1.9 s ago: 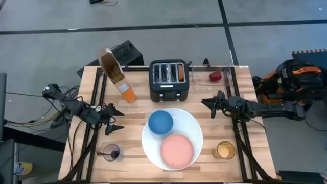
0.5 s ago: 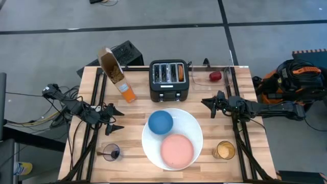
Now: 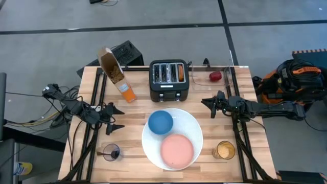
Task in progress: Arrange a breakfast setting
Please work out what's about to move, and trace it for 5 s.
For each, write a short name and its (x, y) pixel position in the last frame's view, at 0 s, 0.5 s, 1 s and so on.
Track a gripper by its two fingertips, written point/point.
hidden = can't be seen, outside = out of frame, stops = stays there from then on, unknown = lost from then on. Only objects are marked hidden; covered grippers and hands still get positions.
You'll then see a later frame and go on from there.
orange cereal box: (117, 75) (117, 75) (117, 75) (117, 75) (117, 75) (117, 75) (117, 74) (116, 73) (115, 72) (113, 70) (112, 69)
robot's left gripper: (125, 113)/(125, 125) (123, 109)/(126, 118) (123, 99)/(130, 105) (127, 98)/(138, 101) (124, 99)/(136, 100) (125, 100)/(136, 100) (124, 96)/(136, 95) (124, 94)/(136, 92) (119, 92)/(131, 90) (118, 88)/(131, 85) (113, 91)/(126, 90)

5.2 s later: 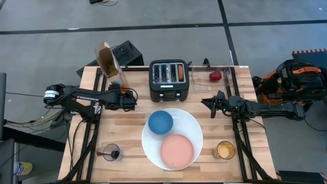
orange cereal box: (112, 68) (114, 67) (115, 66) (115, 65) (115, 65) (114, 64) (118, 64) (118, 64) (115, 65) (114, 66) (114, 67)
brown cereal pieces: (111, 68) (114, 67) (116, 65) (115, 63) (115, 63) (115, 63) (118, 64) (118, 64) (114, 64) hidden hidden
robot's left gripper: (112, 92)/(125, 91) (116, 88)/(129, 86) (116, 86)/(129, 83) (114, 83)/(127, 81) (114, 81)/(127, 80) (113, 78)/(126, 76) (116, 80)/(127, 79) (119, 80)/(125, 79) (114, 80)/(122, 80) (111, 80)/(118, 80) (108, 79)/(115, 82)

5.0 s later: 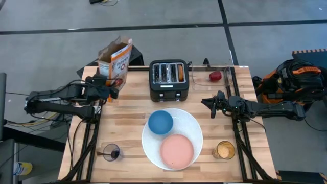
orange cereal box: (114, 67) (116, 67) (118, 68) (119, 70) (125, 77) (133, 87) (134, 90) (131, 94) (128, 97) (128, 99) (129, 100)
brown cereal pieces: hidden hidden hidden (123, 65) (130, 73) (134, 87) hidden hidden hidden hidden hidden
robot's left gripper: (108, 79)/(115, 82) (109, 79)/(116, 82) (109, 78)/(116, 82) (109, 77)/(116, 82) (112, 82)/(118, 88) (116, 88)/(120, 96) (117, 88)/(119, 95) (116, 90)/(117, 97) (116, 91)/(115, 98) (116, 91)/(114, 97) (118, 93)/(116, 98)

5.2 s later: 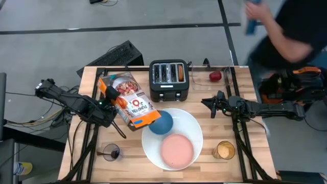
robot's left gripper: (120, 93)/(117, 98) (123, 95)/(119, 99) (125, 95)/(121, 100) (126, 95)/(121, 99) stops

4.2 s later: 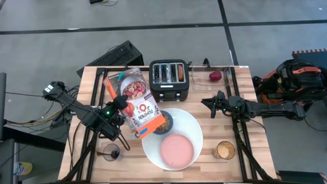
orange cereal box: (134, 102) (133, 102) (133, 102) (133, 103) (133, 104) (134, 104) (134, 104) (135, 104) (136, 106) (139, 100) (131, 86)
robot's left gripper: (127, 96)/(123, 99) (127, 96)/(123, 99) (127, 96)/(123, 98) (127, 97)/(123, 100) (126, 98)/(122, 102) (127, 97)/(123, 99) (127, 98)/(123, 100) (126, 99)/(123, 103) (124, 100)/(123, 106) (123, 98)/(125, 106) (121, 89)/(128, 95)

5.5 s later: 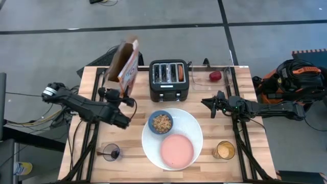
robot's left gripper: (120, 82)/(128, 85) (121, 83)/(129, 85) (123, 87)/(130, 88) (125, 88)/(133, 90) (125, 90)/(135, 91) (123, 89)/(133, 93) (124, 95)/(130, 103) (123, 109)/(122, 119) (116, 129)/(105, 138) (112, 139)/(99, 147) (113, 147)/(99, 156)

